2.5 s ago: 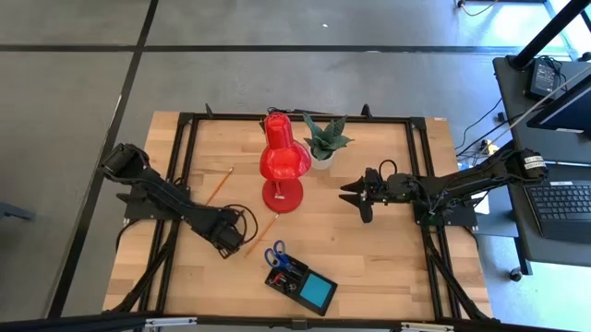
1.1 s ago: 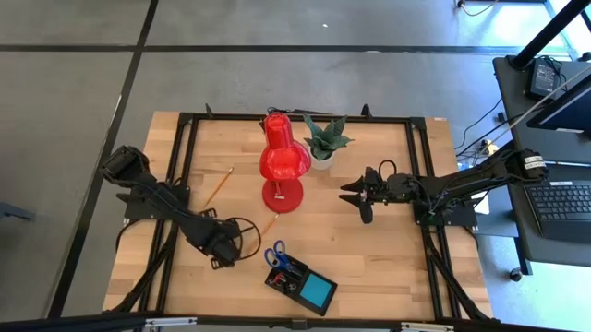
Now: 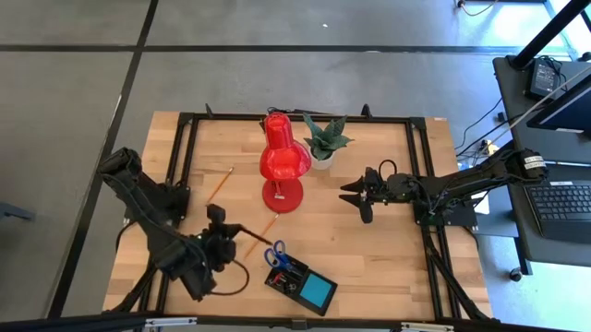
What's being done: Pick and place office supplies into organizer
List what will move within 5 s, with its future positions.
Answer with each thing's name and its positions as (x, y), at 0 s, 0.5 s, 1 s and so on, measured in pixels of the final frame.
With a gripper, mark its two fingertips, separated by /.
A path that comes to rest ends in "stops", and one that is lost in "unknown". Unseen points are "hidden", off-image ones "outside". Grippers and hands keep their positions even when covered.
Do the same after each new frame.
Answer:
dark pen: (256, 236) (268, 243) (282, 245) (282, 250) (284, 256) (287, 261) (290, 266) (292, 269) stops
robot's left gripper: (240, 226)/(240, 227) (261, 228)/(260, 228) (275, 230)/(274, 229) (276, 234)/(276, 233) (280, 241)/(279, 240) (284, 240)/(283, 239) (284, 244)/(282, 242) (283, 241)/(281, 239) (262, 217)/(264, 220) (228, 179)/(229, 181) (212, 170)/(213, 171)

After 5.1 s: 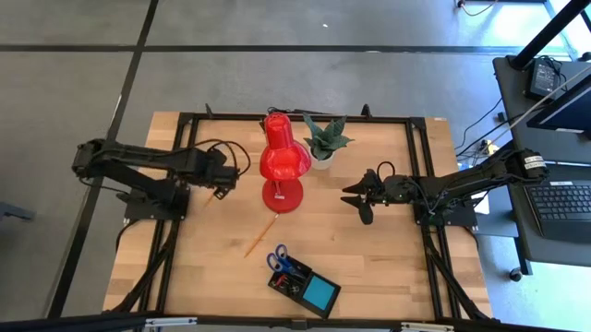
orange pencil: (219, 187) (219, 187) (219, 187) (220, 192) (220, 196) (225, 211) hidden (253, 238) (262, 234) (270, 229) (277, 226)
robot's left gripper: (210, 172)/(211, 174) (221, 175)/(227, 179) (217, 182)/(223, 186) (218, 189)/(222, 192) (221, 198)/(222, 199) (230, 221)/(231, 221) (243, 237)/(243, 238) (247, 237)/(247, 238) (254, 227)/(254, 228) (271, 227)/(271, 227) (275, 224)/(275, 225)
robot's right gripper: (341, 199)/(342, 191) (341, 199)/(342, 191) (341, 199)/(342, 191) (341, 199)/(343, 191) (341, 199)/(343, 191) (341, 199)/(343, 191) (341, 199)/(343, 191) (341, 199)/(343, 191) (341, 199)/(342, 191) (340, 205)/(340, 197) (329, 215)/(329, 205)

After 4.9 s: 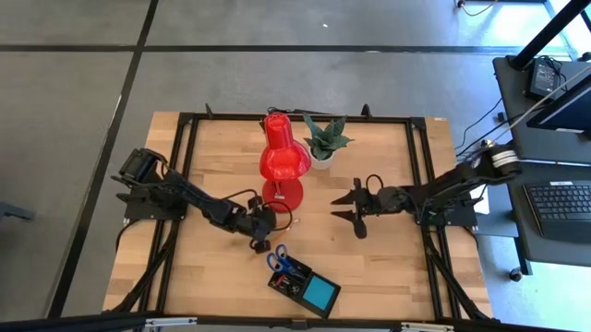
robot's right gripper: (331, 213)/(331, 204) (313, 220)/(312, 211) (306, 220)/(306, 210) (306, 219)/(306, 210) (304, 223)/(304, 214) (304, 222)/(304, 213) (304, 222)/(304, 213) stops

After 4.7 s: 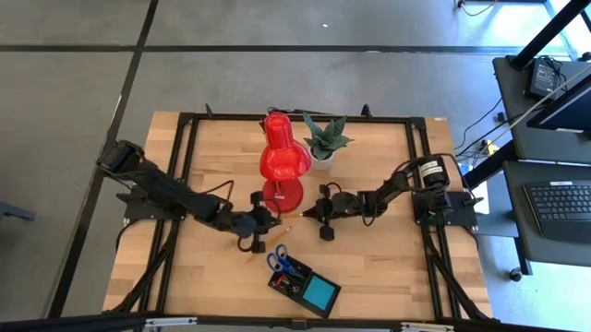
orange pencil: (281, 218) (281, 218) (281, 219) (281, 220) (280, 218) (287, 208) (296, 205) (307, 210) (321, 229) (322, 259) (319, 265)
robot's left gripper: (282, 222)/(282, 223) (278, 224)/(278, 225) (276, 223)/(276, 224) (276, 223)/(276, 224) (276, 223)/(276, 224) (267, 222)/(267, 224) (254, 216)/(255, 220) stops
robot's right gripper: (305, 217)/(305, 217) (305, 218)/(305, 218) (304, 219)/(304, 218) (303, 218)/(303, 218) (302, 216)/(302, 215) (308, 209)/(308, 208) (323, 206)/(323, 205) (335, 205)/(334, 205) (352, 221)/(352, 220) (352, 250)/(351, 249) (345, 259)/(345, 258)

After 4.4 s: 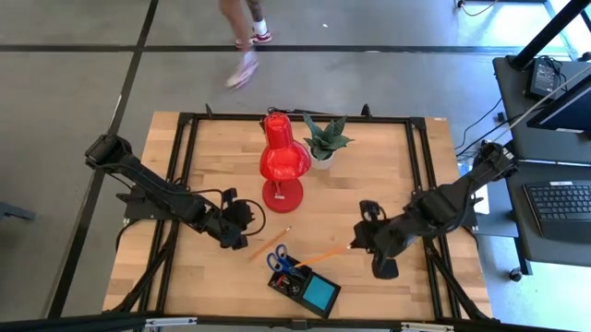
orange pencil: (322, 257) (319, 263) (316, 270) (312, 269) (309, 268) (306, 267) (307, 269) (303, 267) stops
robot's right gripper: (353, 247)/(353, 246) (348, 256)/(348, 255) (339, 264)/(339, 263) (328, 259)/(328, 258) (330, 256)/(330, 255) (332, 255)/(332, 254) (326, 258)/(326, 257) (322, 253)/(321, 253) (322, 258)/(321, 258) (313, 260)/(312, 260) (310, 262)/(308, 262)

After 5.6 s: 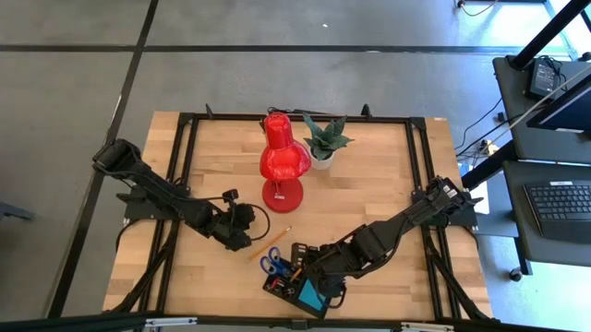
robot's left gripper: (255, 213)/(256, 217) (255, 213)/(256, 217) (255, 213)/(256, 217) (255, 213)/(256, 217) (255, 213)/(256, 217) (255, 213)/(256, 217) (255, 215)/(255, 218) (252, 224)/(253, 227) (252, 240)/(252, 243) (253, 250)/(252, 256) (258, 246)/(258, 255)
robot's right gripper: (310, 264)/(307, 263) (310, 268)/(307, 268) (309, 267)/(306, 267) (309, 269)/(306, 268) (310, 268)/(306, 268) (312, 269)/(304, 267) (322, 262)/(311, 257) (342, 251)/(332, 241) (338, 212)/(335, 199) stops

